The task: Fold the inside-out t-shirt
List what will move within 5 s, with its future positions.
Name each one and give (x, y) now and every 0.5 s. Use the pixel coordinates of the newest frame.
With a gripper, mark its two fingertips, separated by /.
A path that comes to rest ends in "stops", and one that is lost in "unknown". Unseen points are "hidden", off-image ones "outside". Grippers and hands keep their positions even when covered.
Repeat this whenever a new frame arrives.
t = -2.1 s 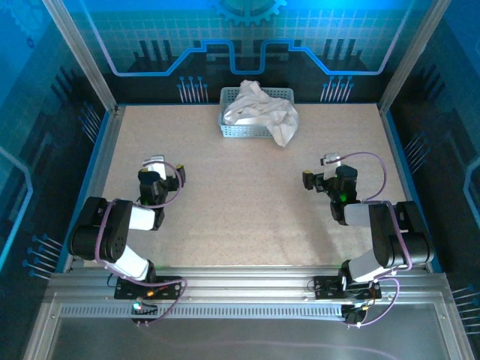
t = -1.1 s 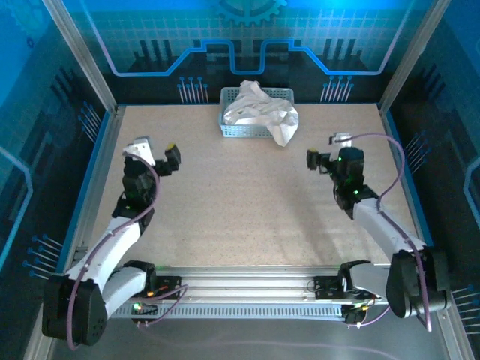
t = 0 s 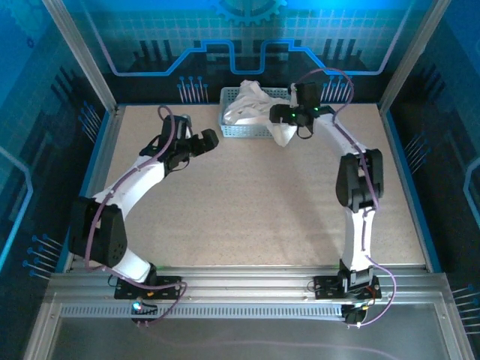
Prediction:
white t-shirt: (262, 112) (262, 112) (266, 109) (273, 106) (274, 112) (250, 161) (231, 201) (231, 206) stops
light blue plastic basket: (257, 112) (257, 113) (258, 114) (260, 114) (261, 115) (263, 117) (264, 118) (267, 119) (280, 123) (294, 127) (311, 131)
robot's left gripper: (191, 148)/(213, 139) (195, 152)/(217, 144) (195, 153)/(217, 145) (193, 151)/(215, 143) (187, 151)/(210, 143) (179, 159)/(202, 151) (172, 167)/(196, 158) (187, 181)/(211, 174) (198, 192)/(218, 188) stops
robot's right gripper: (274, 115)/(294, 116) (262, 110)/(280, 110) (264, 122)/(277, 122) (269, 111)/(270, 111) (281, 57)/(282, 57) (240, 83)/(242, 82) (220, 123)/(221, 122) (223, 130)/(241, 122) (261, 116)/(281, 115) (274, 127)/(292, 128) (326, 130)/(345, 136)

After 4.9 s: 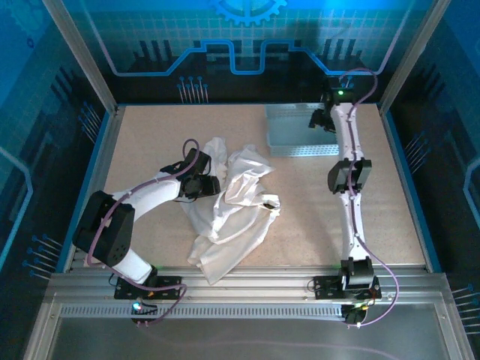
white t-shirt: (230, 208) (230, 208) (230, 208) (230, 208) (230, 208) (230, 208) (234, 198) (239, 186) (244, 174) (242, 187) (240, 197)
light blue plastic basket: (305, 130) (336, 135) (349, 138) stops
robot's left gripper: (200, 191)/(215, 189) (201, 191)/(214, 189) (194, 178)/(196, 177) (196, 176)/(210, 173) (240, 174)/(259, 179) (241, 173)/(256, 179) (246, 174)/(246, 174) (232, 156)/(233, 156) (188, 138)/(189, 137) (190, 199)/(193, 198) (174, 214)/(190, 205)
robot's right gripper: (315, 128)/(334, 133) (354, 132)/(375, 142) (297, 108)/(323, 108) (309, 90)/(342, 89) (347, 107)/(385, 105) (314, 168)/(342, 170) (271, 217)/(295, 218) (269, 217)/(272, 217) (316, 161)/(316, 161) (301, 214)/(305, 213) (286, 208)/(301, 204)

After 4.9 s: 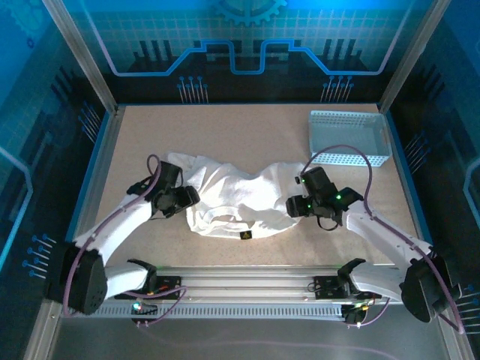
white t-shirt: (240, 197) (240, 197) (247, 196) (252, 195) (255, 193) (258, 186) (261, 179) (255, 186) (247, 193) stops
robot's left gripper: (178, 207)/(194, 199) (171, 225)/(187, 215) (176, 223)/(192, 211) (192, 218)/(206, 208) (207, 200)/(208, 200) (171, 123)/(172, 123) (119, 109)/(120, 109) (177, 132)/(177, 131) (179, 140)/(179, 140) (177, 124)/(196, 117) (213, 186)/(239, 194)
robot's right gripper: (291, 207)/(306, 204) (285, 210)/(301, 206) (308, 198)/(308, 198) (326, 204)/(327, 204) (325, 195)/(326, 195) (350, 135)/(350, 136) (411, 105)/(411, 105) (327, 103)/(328, 103) (298, 121)/(298, 121) (288, 100)/(305, 100) (309, 129)/(336, 129)

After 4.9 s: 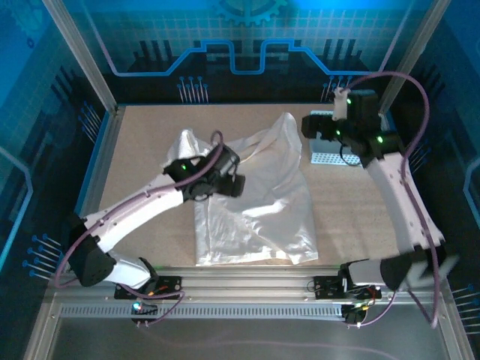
robot's left gripper: (210, 176)/(236, 182) (231, 234)/(250, 251) (236, 246)/(251, 260) (240, 247)/(250, 256) (242, 246)/(249, 253) (244, 246)/(249, 250) (247, 248)/(247, 249) (250, 237)/(250, 238) (248, 219)/(248, 219) (247, 208)/(247, 208) (250, 198)/(250, 198)
robot's right gripper: (306, 123)/(333, 123) (303, 190)/(328, 191) (301, 200)/(326, 202) (300, 201)/(324, 203) (298, 202)/(322, 204) (298, 203)/(322, 205) (299, 202)/(323, 204) (294, 206)/(318, 206) (261, 244)/(280, 232) (239, 259)/(253, 245) (245, 246)/(258, 235)

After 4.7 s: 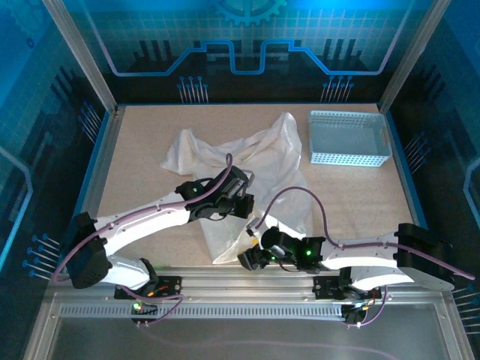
white t-shirt: (248, 188) (249, 187) (250, 187) (253, 185) (254, 180) (250, 172) (258, 170) (263, 164) (258, 169) (253, 171) (249, 164)
robot's left gripper: (250, 205)/(250, 205) (253, 191)/(253, 191) (248, 187)/(248, 187) (261, 185)/(261, 186) (276, 172)/(276, 172) (292, 170)/(292, 170) (321, 192)/(322, 193) (334, 190)/(334, 191) (316, 191)/(316, 192) (334, 198)/(334, 198) (338, 210)/(339, 210)
robot's right gripper: (240, 254)/(253, 242) (245, 244)/(258, 234) (253, 223)/(267, 217) (254, 215)/(270, 209) (249, 191)/(267, 187) (239, 160)/(255, 159) (232, 164)/(247, 162) (237, 143)/(250, 142) (238, 161)/(253, 158) (239, 157)/(252, 153) (236, 164)/(252, 163)

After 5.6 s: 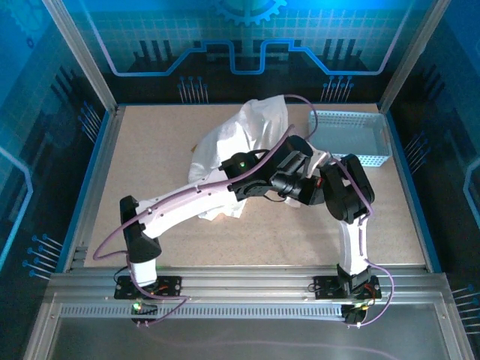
white t-shirt: (245, 156) (243, 163) (244, 164) (245, 170) (249, 182) (251, 189) (249, 191) (246, 197) (244, 200) (247, 199) (247, 195)
robot's left gripper: (329, 198)/(329, 198) (279, 189)/(287, 192) (275, 185)/(293, 188) (289, 188)/(289, 189) (287, 177)/(288, 177) (314, 181)/(315, 181) (303, 178)/(303, 178) (277, 171)/(277, 171) (243, 190)/(243, 191) (251, 180)/(252, 180) (252, 150)/(253, 151)
robot's right gripper: (222, 129)/(238, 129) (229, 146)/(244, 148) (225, 147)/(240, 150) (230, 148)/(246, 151) (233, 153)/(249, 154) (219, 158)/(233, 157) (227, 174)/(241, 172) (231, 184)/(246, 176) (247, 170)/(270, 166) (240, 179)/(262, 171) (249, 190)/(273, 184)

